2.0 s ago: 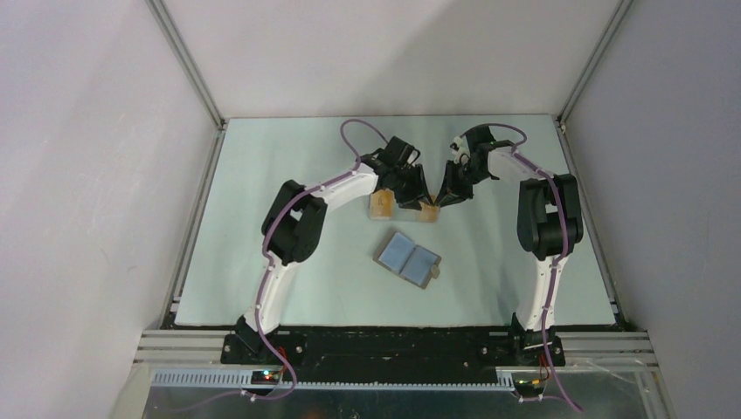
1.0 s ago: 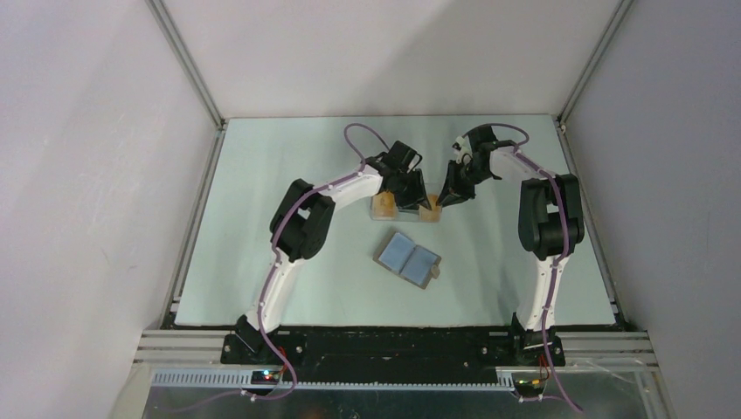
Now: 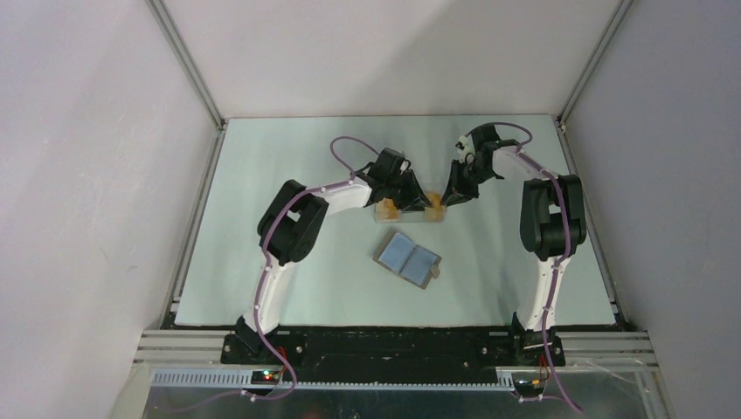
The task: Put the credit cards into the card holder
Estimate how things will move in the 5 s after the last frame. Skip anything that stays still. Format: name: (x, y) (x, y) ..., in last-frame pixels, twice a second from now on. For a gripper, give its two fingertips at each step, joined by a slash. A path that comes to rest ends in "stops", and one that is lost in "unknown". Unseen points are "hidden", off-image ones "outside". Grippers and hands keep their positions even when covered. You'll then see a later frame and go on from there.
orange credit card: (433, 205) (430, 204) (427, 203) (408, 180) (393, 174) (385, 183) (389, 187) (394, 192) (409, 230) (418, 256) (423, 256)
robot's left gripper: (427, 209)/(432, 206) (433, 206)/(436, 204) (431, 210)/(431, 210) (417, 176)/(417, 176) (389, 193)/(389, 193) (385, 188)/(385, 188) (389, 191)/(389, 191) (390, 195)/(392, 191) (364, 244)/(380, 236) (374, 255)/(392, 250) (385, 263)/(391, 261)
robot's right gripper: (442, 204)/(443, 205) (440, 205)/(441, 206) (437, 205)/(441, 207) (432, 182)/(452, 189) (421, 186)/(428, 194) (399, 182)/(399, 186) (392, 184)/(392, 186) (393, 188)/(393, 188) (416, 228)/(416, 228) (418, 256)/(418, 256) (426, 249)/(426, 249)

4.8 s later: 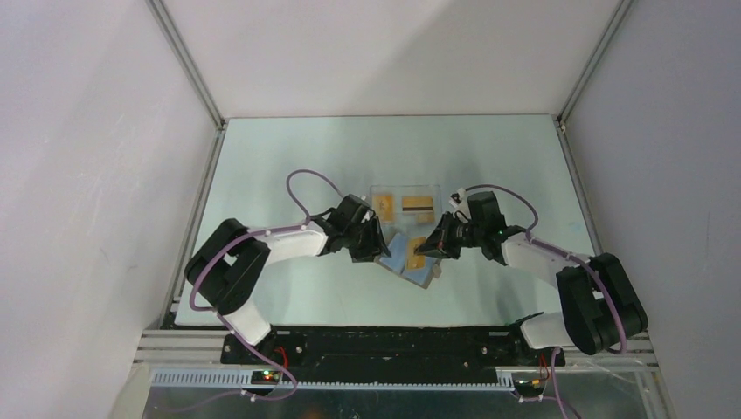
orange credit card: (417, 253) (429, 259) (429, 264) (426, 267) (428, 271) (426, 269) (424, 263) (424, 263) (428, 269) (425, 269) (421, 263)
robot's left gripper: (377, 259)/(390, 255) (391, 272)/(393, 271) stops
robot's right gripper: (416, 251)/(416, 251) (430, 257)/(430, 257) (429, 264)/(429, 264) (425, 264)/(425, 264) (428, 269)/(428, 269) (425, 266)/(425, 266) (423, 257)/(423, 257) (423, 262)/(423, 262) (427, 268)/(427, 268) (423, 266)/(423, 266) (420, 259)/(420, 259)

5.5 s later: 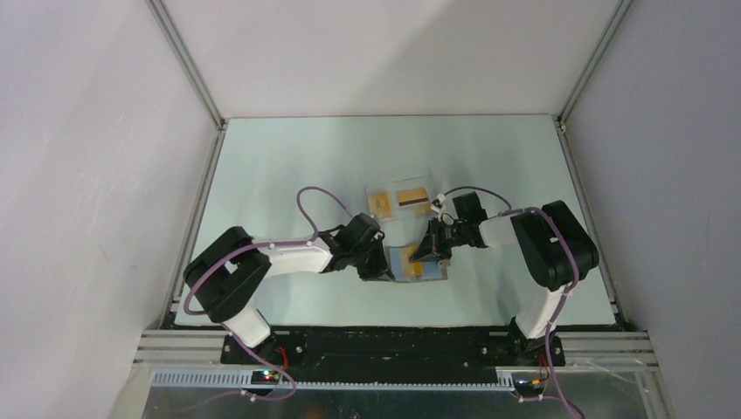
orange credit card: (412, 262) (413, 265) (408, 266) (402, 268) (395, 268) (393, 269) (393, 268) (393, 268) (396, 273) (414, 274) (425, 274)
robot's left gripper: (393, 278)/(393, 278) (394, 278)/(394, 278) (395, 278)/(395, 278) (392, 282)/(392, 281) (381, 282)/(394, 277) (365, 280)/(383, 273) (370, 242)/(394, 242) (378, 247)/(401, 248) (379, 258)/(400, 257) (392, 288)/(409, 288) (417, 281)/(436, 281)
robot's right gripper: (411, 259)/(411, 259) (407, 255)/(418, 260) (406, 252)/(423, 259) (392, 254)/(408, 263) (387, 253)/(402, 262) (392, 257)/(410, 263) (401, 263)/(420, 269) (409, 282)/(428, 289) (410, 273)/(428, 283) (402, 246)/(419, 256) (394, 247)/(412, 253)

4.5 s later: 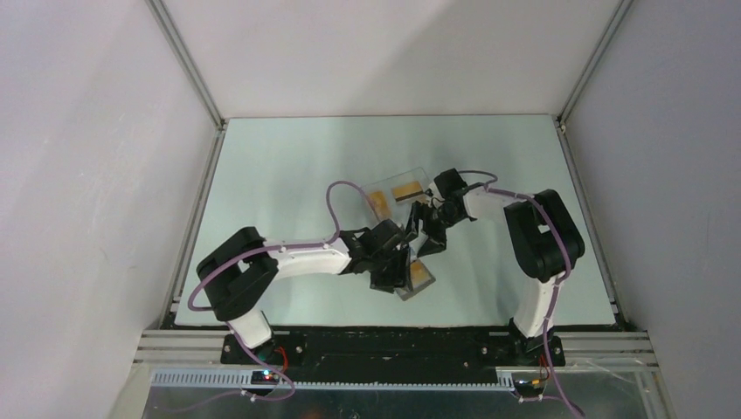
clear plastic tray: (396, 194) (391, 193) (392, 194) (393, 194) (398, 198) (409, 210) (421, 224) stops
orange credit card: (377, 205) (375, 205) (375, 205) (375, 205) (379, 208) (388, 215) (399, 226) stops
orange card with black stripe: (408, 192) (403, 189) (404, 189) (404, 190) (409, 194) (421, 207) (428, 224) stops
robot's left gripper: (395, 290)/(411, 289) (416, 282)/(436, 281) (391, 253)/(411, 248) (349, 209)/(365, 198) (359, 203)/(367, 199) (374, 212)/(374, 212) (387, 224)/(390, 223) (387, 212)/(396, 209) (389, 215)/(399, 212) (380, 228)/(388, 227) (385, 228)/(387, 228)
robot's right gripper: (400, 245)/(417, 255) (396, 248)/(414, 254) (415, 241)/(436, 245) (427, 234)/(448, 238) (434, 229)/(454, 233) (435, 225)/(456, 230) (430, 216)/(449, 220) (423, 226)/(439, 229) (421, 229)/(438, 231) (406, 228)/(417, 229) (405, 229)/(410, 230)

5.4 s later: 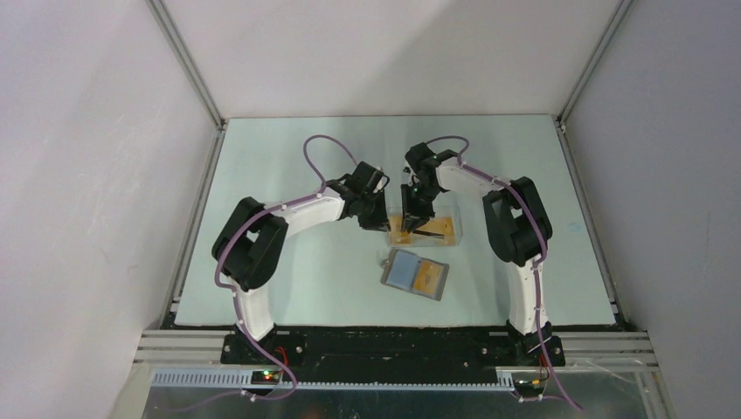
robot's left gripper: (387, 228)/(388, 228) (388, 228)/(388, 228) (388, 228)/(388, 228) (388, 228)/(388, 228) (387, 228)/(387, 228) (387, 228)/(387, 228) (387, 228)/(387, 228) (380, 225)/(389, 224) (392, 210)/(393, 210) (397, 220)/(397, 220) (394, 221)/(394, 221)

